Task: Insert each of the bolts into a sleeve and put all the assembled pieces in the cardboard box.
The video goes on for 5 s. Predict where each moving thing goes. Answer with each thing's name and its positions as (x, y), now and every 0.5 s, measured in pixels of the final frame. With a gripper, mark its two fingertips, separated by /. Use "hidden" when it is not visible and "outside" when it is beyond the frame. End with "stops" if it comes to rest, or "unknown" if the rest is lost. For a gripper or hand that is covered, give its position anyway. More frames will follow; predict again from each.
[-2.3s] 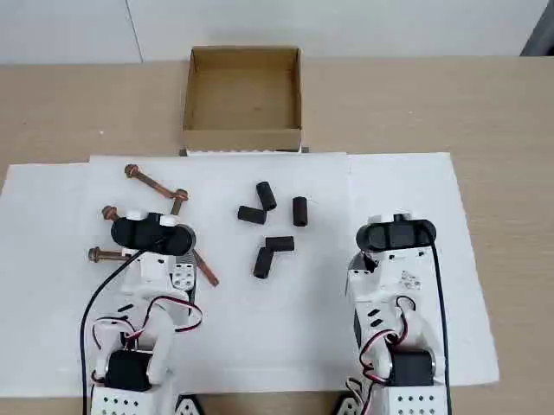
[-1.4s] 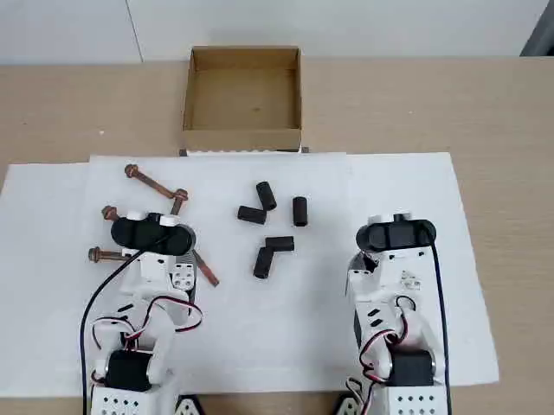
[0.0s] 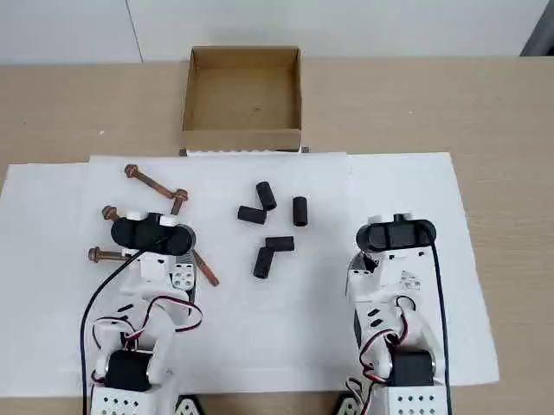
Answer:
left gripper: (174, 236)/(181, 236) (174, 236)/(181, 236) (172, 235)/(179, 235) (160, 232)/(167, 232) (148, 229)/(155, 229) (140, 190)/(147, 191) (135, 186)/(142, 186) (114, 207)/(121, 207) (117, 210)/(124, 210) stops
right gripper: (367, 240)/(374, 239) (367, 240)/(374, 239) (367, 240)/(374, 239) (367, 240)/(374, 239) (367, 240)/(374, 239) (370, 241)/(377, 240) (373, 227)/(383, 226) (324, 200)/(340, 195) (301, 203)/(323, 198) (288, 206)/(312, 200) (288, 208)/(310, 202)

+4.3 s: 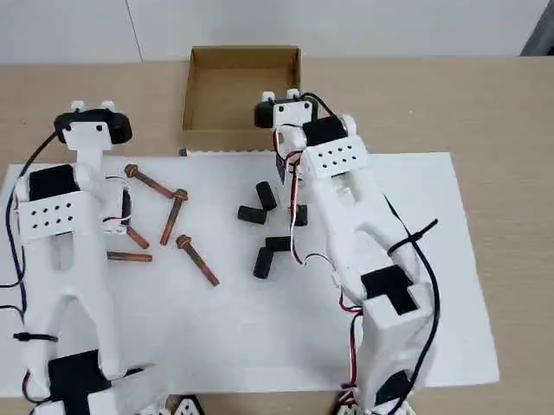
black sleeve: (299, 211) (300, 211) (300, 212) (301, 211) (317, 203) (342, 195) (348, 195) (355, 195) stops
left gripper: (119, 212)/(126, 212) (119, 212)/(126, 212) (119, 212)/(126, 212) (119, 212)/(126, 212) (134, 208)/(147, 209) (160, 197)/(179, 200) (161, 198)/(182, 201) (162, 199)/(184, 201) (166, 202)/(187, 206) (168, 202)/(188, 206) (172, 200)/(188, 204)
right gripper: (287, 206)/(313, 200) (288, 207)/(311, 202) (289, 209)/(309, 203) (290, 209)/(308, 204) (306, 200)/(324, 196) (332, 191)/(350, 189) (339, 192)/(356, 189) (345, 192)/(363, 189) stops

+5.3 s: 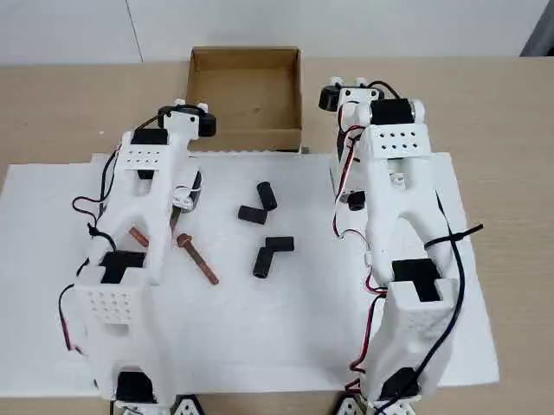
black sleeve: (355, 195) (356, 196) (354, 193) hidden hidden hidden hidden hidden (259, 280) (258, 277) hidden
rusty bolt: (177, 209) (179, 203) (194, 172) (200, 198) (203, 223) (199, 238) (201, 246) (202, 233) (231, 237) (240, 237) (247, 244)
left gripper: (175, 198)/(188, 201) (177, 192)/(189, 195) (195, 156)/(205, 159) (199, 184)/(209, 187) (200, 211)/(211, 213) (190, 227)/(203, 226) (187, 234)/(201, 230) (185, 223)/(200, 217) (215, 227)/(231, 221) (222, 226)/(239, 220) (230, 233)/(246, 227)
right gripper: (345, 192)/(363, 189) (346, 193)/(364, 190) (344, 188)/(362, 186) (350, 212)/(369, 209) (352, 233)/(370, 229) (335, 238)/(353, 232) (299, 252)/(316, 243) (267, 273)/(282, 261) (255, 284)/(270, 272) stops

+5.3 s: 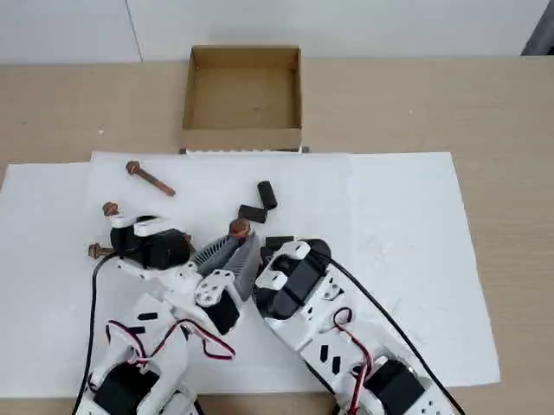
rusty bolt: (253, 251) (259, 263) (265, 274) (283, 265) (304, 251) hidden hidden (282, 63) hidden hidden hidden
left gripper: (235, 239)/(252, 233) (239, 244)/(257, 250) (243, 250)/(263, 266) (215, 243)/(234, 255) (180, 233)/(197, 237) (164, 231)/(177, 232) (159, 235)/(168, 236) stops
right gripper: (258, 280)/(273, 268) (259, 280)/(273, 268) (260, 279)/(274, 267) (273, 266)/(289, 255) (290, 250)/(307, 240) (293, 193)/(310, 186) (287, 111)/(304, 105) (273, 67)/(290, 62) (262, 95)/(282, 90) (257, 101)/(280, 95) (257, 111)/(281, 103)

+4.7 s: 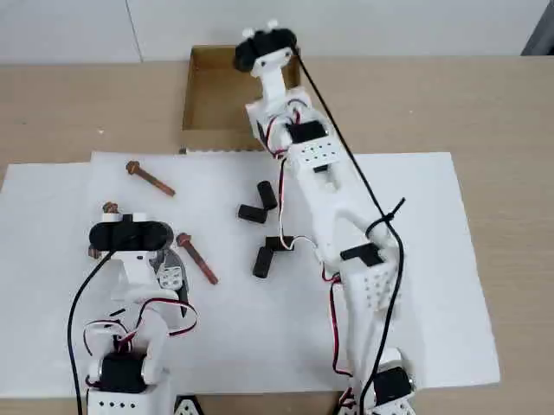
left gripper: (159, 235)/(168, 236) (159, 235)/(168, 236) (159, 235)/(168, 236) (159, 235)/(168, 236) (159, 235)/(168, 236) (159, 235)/(168, 236) (159, 235)/(168, 236) (159, 235)/(168, 236) (151, 237)/(162, 239) (129, 223)/(151, 222) (124, 193)/(143, 180)
right gripper: (256, 98)/(280, 92) (258, 119)/(281, 111) (252, 191)/(268, 179) (246, 216)/(261, 198) (246, 222)/(260, 202) (248, 224)/(259, 206) (248, 221)/(259, 205) (249, 205)/(261, 190) (294, 209)/(310, 200) (344, 239)/(362, 234) (358, 259)/(376, 255)

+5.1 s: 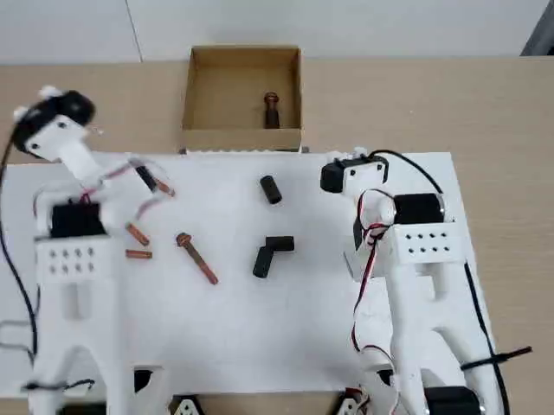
black sleeve: hidden hidden hidden hidden hidden hidden (377, 248) (377, 263) (370, 266) hidden hidden
rusty bolt: (150, 178) (150, 178) (150, 178) (150, 178) (149, 179) (150, 175) (169, 129) (214, 124) (181, 182) (188, 218) (191, 234)
left gripper: (124, 186)/(141, 171) (127, 181)/(144, 166) (130, 176)/(146, 160) (132, 179)/(147, 166) (136, 181)/(146, 170) (139, 170)/(149, 163) (157, 119)/(166, 112) (203, 111)/(215, 105) (171, 171)/(186, 168) (173, 202)/(188, 198) (175, 220)/(190, 216)
right gripper: (359, 262)/(377, 258) (360, 266)/(378, 261) (361, 270)/(379, 265) (361, 270)/(379, 265) (361, 271)/(379, 265) (363, 268)/(381, 263) (370, 258)/(388, 250) (368, 271)/(386, 265) (361, 269)/(379, 262) (319, 267)/(335, 258) (282, 276)/(298, 265)

